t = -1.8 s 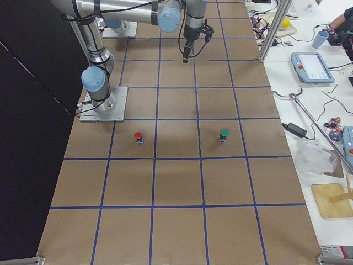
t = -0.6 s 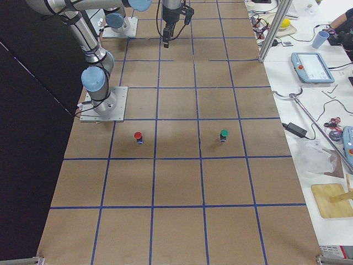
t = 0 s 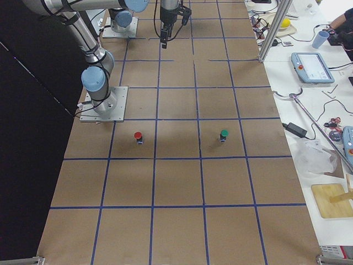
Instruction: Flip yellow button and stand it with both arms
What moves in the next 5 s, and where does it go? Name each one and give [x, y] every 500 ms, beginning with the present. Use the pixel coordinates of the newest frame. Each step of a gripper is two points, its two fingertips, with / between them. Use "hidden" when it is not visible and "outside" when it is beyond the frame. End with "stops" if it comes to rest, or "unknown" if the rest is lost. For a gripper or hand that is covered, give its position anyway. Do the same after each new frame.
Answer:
robot's left gripper: outside outside outside/[179, 2] [177, 1]/[179, 6] [179, 2]/[181, 8] [179, 3]/[181, 8] [179, 4]/[180, 8] [179, 5]/[180, 8] [180, 3]/[181, 5] outside outside
robot's right gripper: [169, 38]/[164, 48] [169, 39]/[164, 49] [168, 38]/[163, 49] [167, 39]/[162, 50] [166, 41]/[161, 51] [166, 44]/[161, 53] [166, 42]/[161, 52] [168, 40]/[161, 50] [167, 41]/[161, 51] [169, 45]/[161, 55] [178, 47]/[167, 56]

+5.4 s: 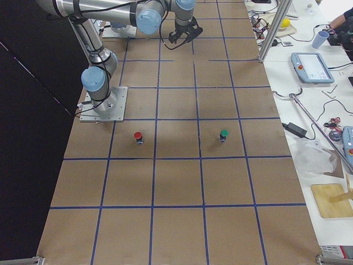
robot's right gripper: [188, 34]/[175, 44] [193, 11]/[179, 22] outside/[175, 3] outside outside outside outside outside outside outside outside

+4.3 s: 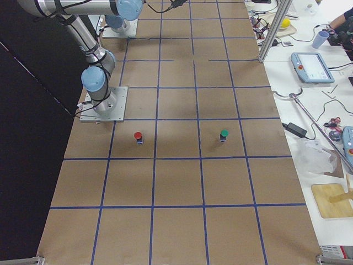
yellow push button: hidden hidden hidden hidden hidden hidden [190, 75] [187, 95] [181, 126] [181, 129] [181, 132]
robot's left gripper: outside outside outside outside outside [184, 3]/outside [186, 1]/[188, 2] outside outside stops
robot's right gripper: outside outside outside outside outside [196, 21]/[190, 26] [194, 61]/[191, 67] [190, 94]/[191, 101] [180, 118]/[185, 123] [176, 128]/[182, 131] [176, 129]/[182, 132]

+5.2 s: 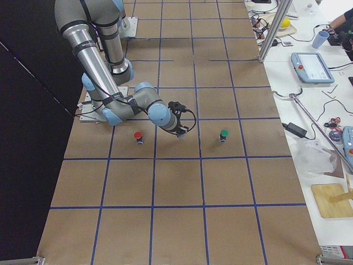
robot's right gripper: [175, 128]/[182, 131] [176, 131]/[182, 134] [174, 130]/[184, 135] [170, 120]/[183, 130] [173, 96]/[180, 111] [181, 72]/[179, 87] [182, 54]/[176, 66] [179, 44]/[173, 55] [177, 39]/[173, 50] stops

